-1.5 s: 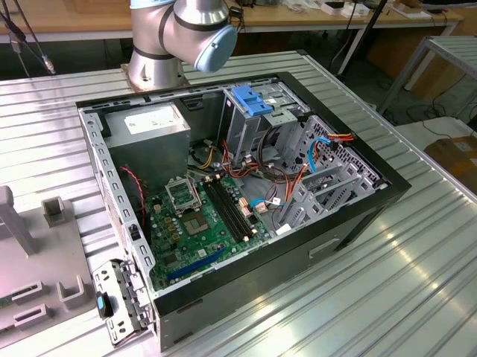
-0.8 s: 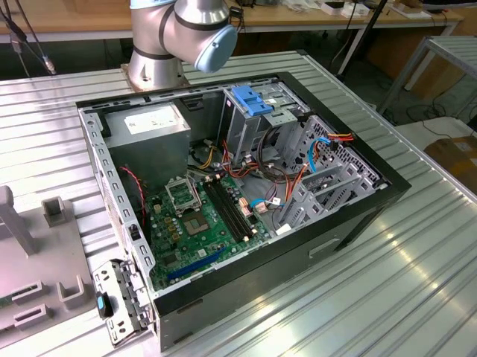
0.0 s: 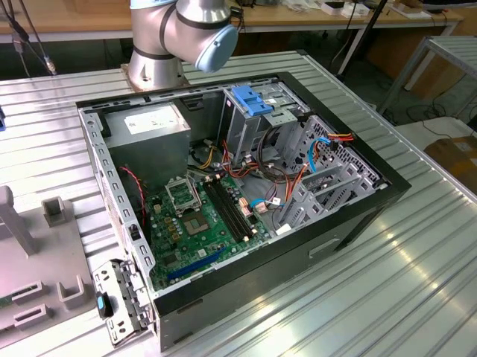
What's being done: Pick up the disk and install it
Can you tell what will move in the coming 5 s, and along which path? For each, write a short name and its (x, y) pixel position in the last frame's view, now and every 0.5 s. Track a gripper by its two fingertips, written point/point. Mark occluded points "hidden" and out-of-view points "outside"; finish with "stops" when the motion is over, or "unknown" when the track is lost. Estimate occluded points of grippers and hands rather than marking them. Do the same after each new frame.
hard drive in blue caddy: (1, 118) (4, 111) (6, 104) (10, 95) (13, 84) (17, 77) (20, 72) (23, 67) (26, 62) (31, 61) (36, 60)

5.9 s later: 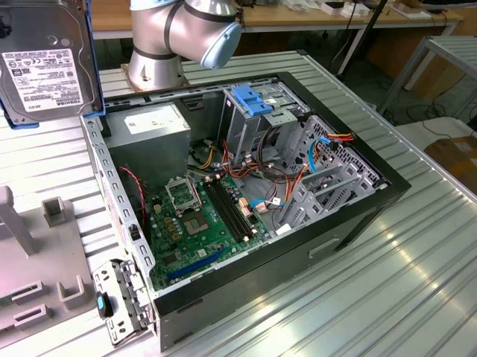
hard drive in blue caddy: (45, 58) (55, 58) (65, 57) (75, 57) (88, 56) (102, 55) (121, 54) (140, 53) (160, 52) (173, 52) (181, 54)
gripper: outside/(0, 40) (18, 25)/(21, 39) (31, 25)/(35, 38) (43, 24)/(47, 38) (55, 24)/(59, 37) (75, 24)/(81, 37) (95, 24)/(101, 36) (113, 23)/(120, 35) (138, 23)/(145, 34) (147, 24)/(154, 35) (158, 28)/(166, 39)

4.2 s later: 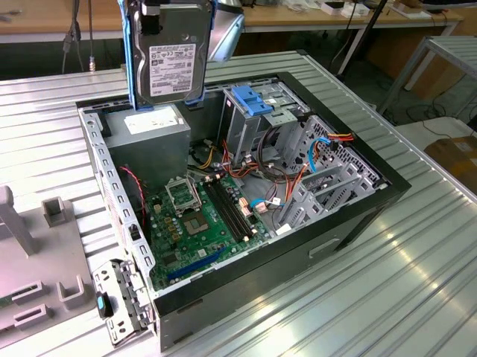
hard drive in blue caddy: (168, 51) (176, 53) (183, 55) (187, 58) (189, 60) (190, 62) (192, 63) (195, 65) (203, 67) (212, 68) (225, 67)
gripper: (144, 23)/(152, 34) (152, 24)/(159, 35) (161, 30)/(169, 41) (164, 32)/(172, 43) (164, 32)/(172, 43) (164, 32)/(172, 43) (167, 35)/(175, 47) (170, 39)/(178, 52) (175, 43)/(184, 56) (191, 43)/(199, 55) (207, 42)/(216, 54)

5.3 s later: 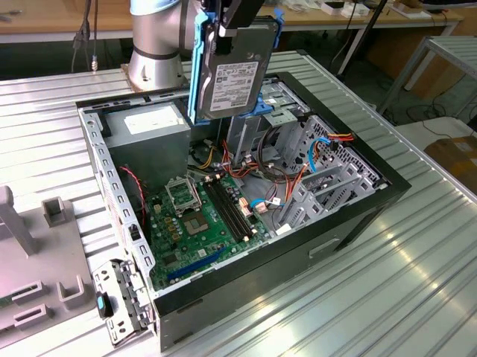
hard drive in blue caddy: (233, 67) (239, 66) (245, 67) (252, 72) (259, 77) (268, 86) (280, 99) (288, 108) (295, 118) (316, 121) (327, 124)
gripper: (213, 42)/(222, 53) (221, 42)/(231, 53) (229, 42)/(239, 53) (235, 46)/(245, 58) (243, 54)/(254, 66) (252, 62)/(263, 75) (263, 73)/(274, 86) (272, 83)/(285, 97) (284, 93)/(298, 107) (311, 99)/(326, 113) (322, 99)/(337, 112)

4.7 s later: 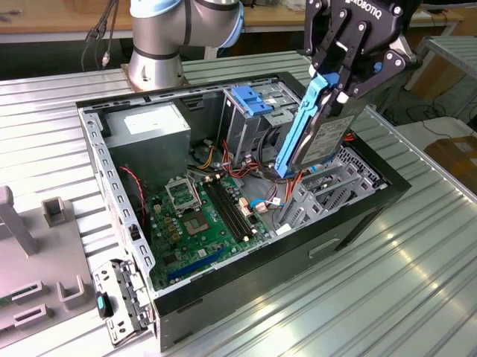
hard drive in blue caddy: (324, 123) (329, 126) (333, 129) (338, 131) (347, 132) (349, 129) (351, 132) (351, 134) (350, 137) (349, 140) (348, 143)
gripper: (317, 98)/(331, 112) (325, 101)/(340, 115) (322, 103)/(337, 117) (327, 109)/(342, 123) (340, 107)/(355, 121) (342, 104)/(357, 117) (344, 107)/(358, 121) (344, 111)/(359, 124) (344, 114)/(358, 127) (344, 117)/(357, 130) (343, 120)/(357, 133)

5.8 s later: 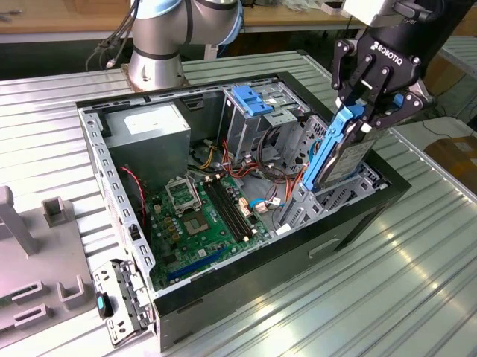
hard drive in blue caddy: (346, 147) (343, 152) (340, 157) (337, 162) (335, 167) (330, 174) (326, 181) (321, 187) (317, 194) stops
gripper: (340, 125)/(353, 138) (337, 131)/(350, 144) (334, 136)/(346, 149) (331, 141)/(344, 154) (328, 147)/(340, 160) (327, 150)/(339, 163) (326, 149)/(341, 165) (341, 153)/(343, 155) (354, 151)/(355, 152) stops

